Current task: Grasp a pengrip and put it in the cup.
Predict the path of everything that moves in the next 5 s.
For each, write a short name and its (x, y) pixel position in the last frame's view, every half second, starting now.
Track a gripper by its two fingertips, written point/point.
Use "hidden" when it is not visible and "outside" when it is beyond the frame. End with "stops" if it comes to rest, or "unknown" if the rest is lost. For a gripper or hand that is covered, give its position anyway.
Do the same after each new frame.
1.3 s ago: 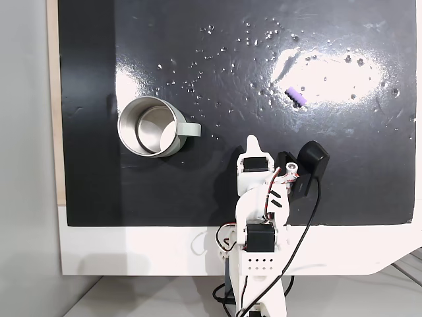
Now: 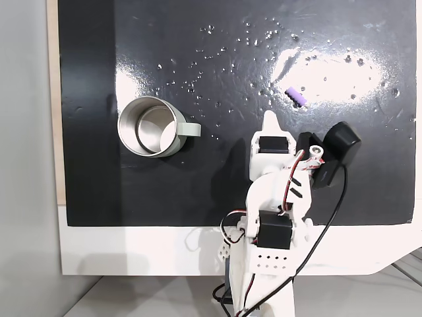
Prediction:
purple pen grip: (295, 96) (295, 96) hidden (295, 96) (295, 96) (295, 96) (295, 96) (296, 81) (259, 69) hidden hidden
gripper: (271, 116)/(271, 116) (292, 98)/(292, 98) (294, 98)/(294, 98) (298, 102)/(305, 94) (297, 103)/(310, 89) (297, 104)/(308, 92) (297, 103)/(298, 103) (298, 90)/(299, 89) (272, 71)/(272, 70) (195, 82)/(195, 81) (155, 114)/(155, 113)

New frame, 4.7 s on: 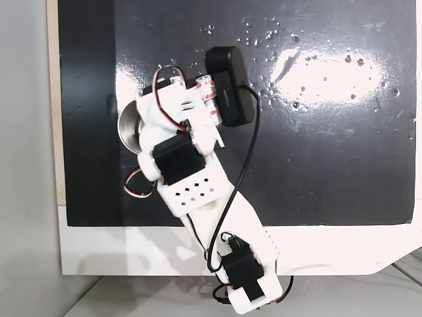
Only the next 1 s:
gripper: (168, 96)/(167, 95) (153, 121)/(152, 121) (149, 132)/(140, 120)

